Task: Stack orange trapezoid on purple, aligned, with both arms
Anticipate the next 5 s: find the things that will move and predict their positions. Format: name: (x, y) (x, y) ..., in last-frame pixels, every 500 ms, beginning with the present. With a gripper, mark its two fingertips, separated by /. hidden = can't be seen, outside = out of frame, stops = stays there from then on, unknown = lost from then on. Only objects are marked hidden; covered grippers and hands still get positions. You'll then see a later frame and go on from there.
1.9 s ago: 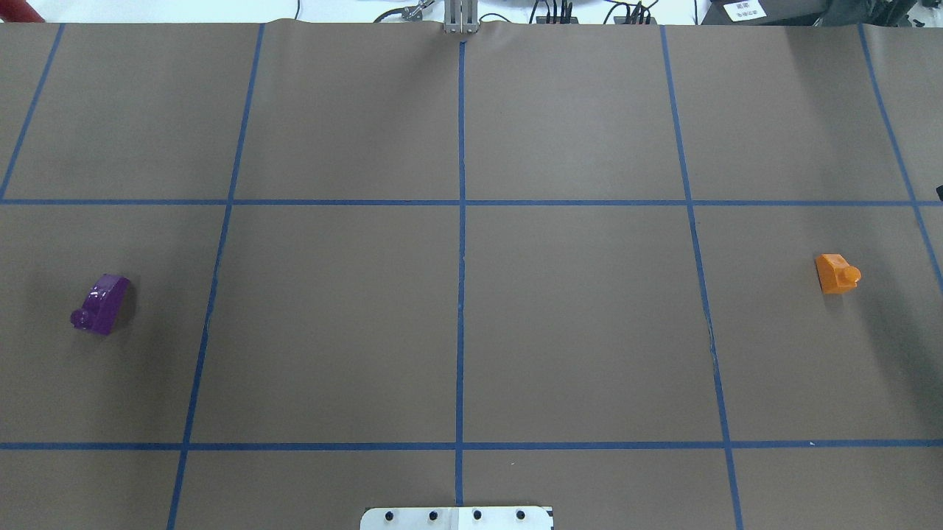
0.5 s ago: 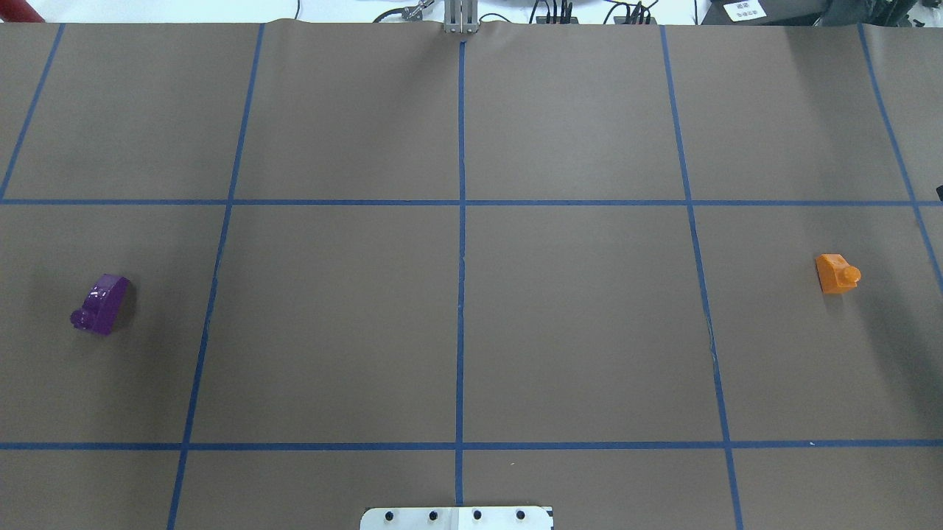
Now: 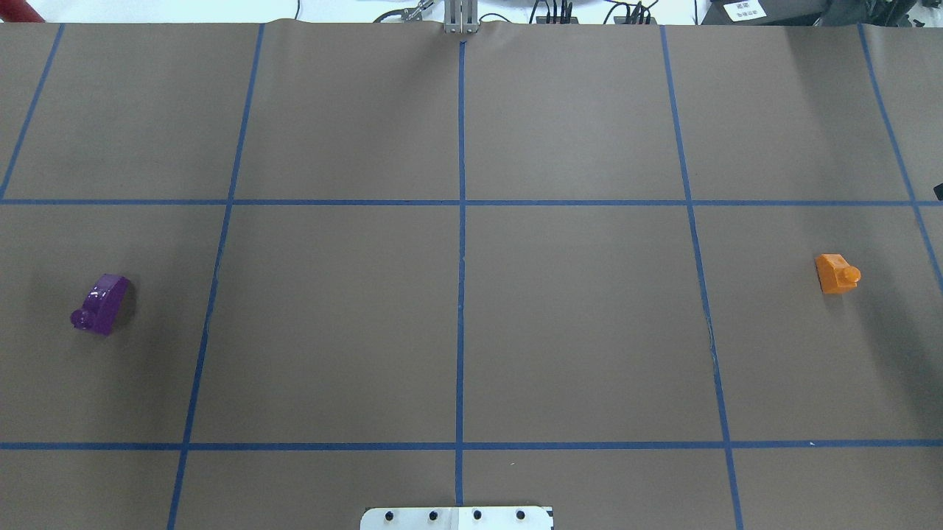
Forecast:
purple trapezoid block: (102, 303) (102, 303) (102, 303) (102, 303) (102, 303) (102, 303) (102, 303) (106, 306) (190, 284) (312, 275) (375, 276)
robot's left gripper: outside outside outside/(12, 195) (27, 223)/(80, 227) (65, 268)/(118, 273) (76, 288)/(129, 299) (69, 300)/(116, 311) (95, 312)/(114, 316) (171, 280)/(191, 282) (312, 277)/(332, 278) (421, 272)/(442, 273)
robot's right gripper: (937, 196)/outside (920, 199)/outside (912, 205)/outside (904, 210)/outside (892, 218)/(938, 207) (887, 223)/(933, 211) (882, 226)/(928, 214) (882, 226)/(927, 214) (877, 227)/(922, 215) (872, 224)/(917, 211) (869, 226)/(913, 213)

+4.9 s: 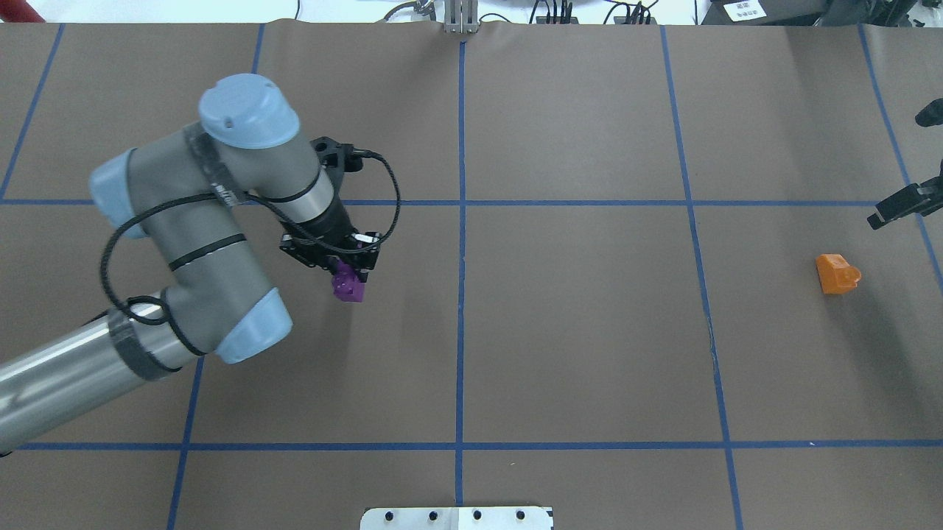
purple trapezoid block: (349, 274) (446, 283) (459, 293) stops
orange trapezoid block: (837, 274) (837, 274) (837, 274) (837, 274) (837, 274) (837, 274) (837, 274) (834, 270) (773, 244) (631, 244) (526, 268)
robot's left gripper: (404, 270)/(425, 270) (442, 286)/(463, 286) (447, 296)/(467, 296) (446, 297)/(473, 297) (433, 283)/(487, 283) (432, 278)/(487, 278) (432, 277)/(486, 277) (430, 273)/(485, 272) (406, 235)/(462, 233) (292, 220)/(348, 224) (212, 216)/(268, 223)
robot's right gripper: (869, 225)/(914, 213) (868, 225)/(913, 212) (867, 225)/(912, 212) (858, 232)/(903, 219) (828, 249)/(878, 245) (816, 268)/(866, 264) (813, 277)/(861, 273) (821, 280)/(842, 278) (753, 244)/(773, 244) (585, 249)/(606, 250) (483, 276)/(504, 277)

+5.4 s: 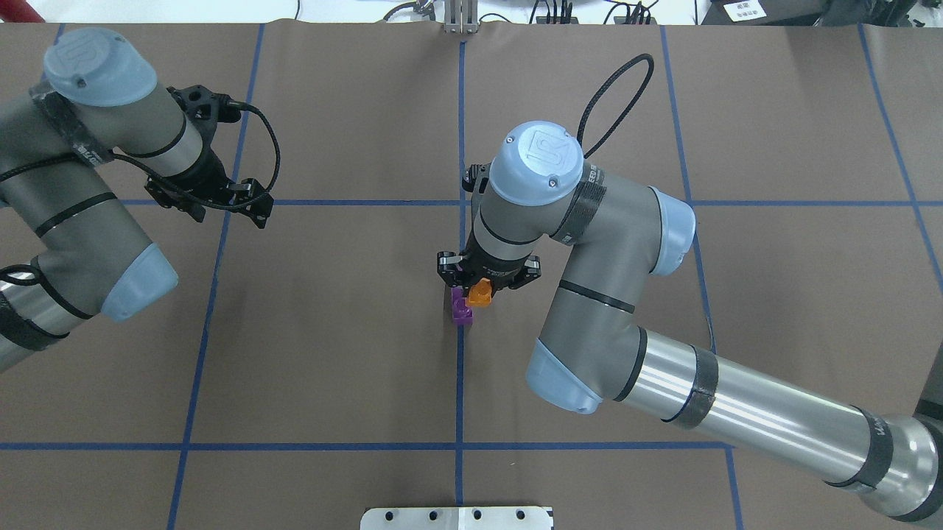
orange trapezoid block: (479, 289) (473, 299) (470, 300) (470, 300) (470, 301) (469, 300) (469, 298) (467, 300) stops
robot's right gripper: (464, 295)/(486, 295) (460, 305)/(481, 305) (456, 307)/(478, 306) (457, 307)/(478, 306) (457, 308)/(478, 307) (456, 310)/(478, 309) (456, 304)/(477, 303) (455, 305)/(476, 304) stops

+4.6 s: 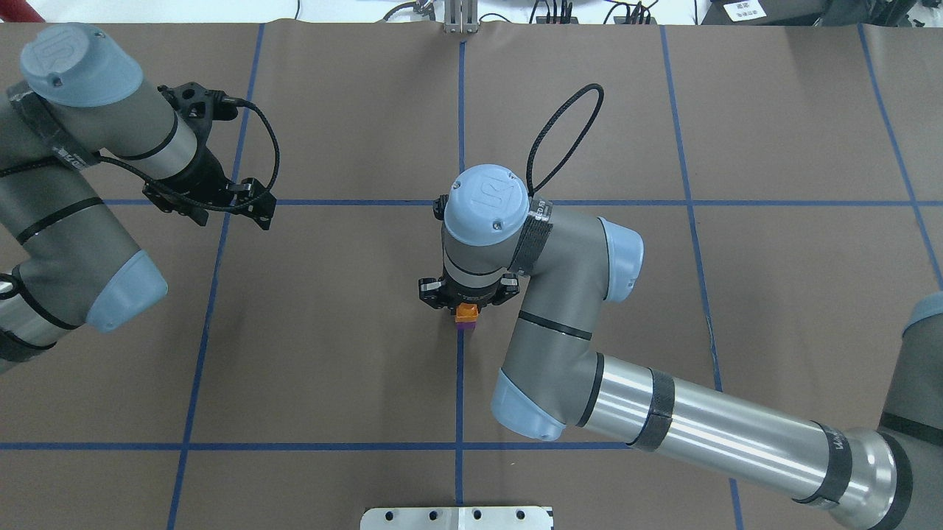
robot's left gripper: (208, 220)/(265, 224) (208, 220)/(266, 224) (209, 220)/(267, 225) (193, 216)/(251, 221) (94, 187)/(151, 198) outside outside outside outside outside outside
robot's right gripper: (454, 311)/(475, 309) (454, 313)/(475, 312) (447, 309)/(480, 307) (464, 262)/(525, 262) (629, 212)/(689, 209) (836, 206)/(894, 199) outside outside outside outside outside

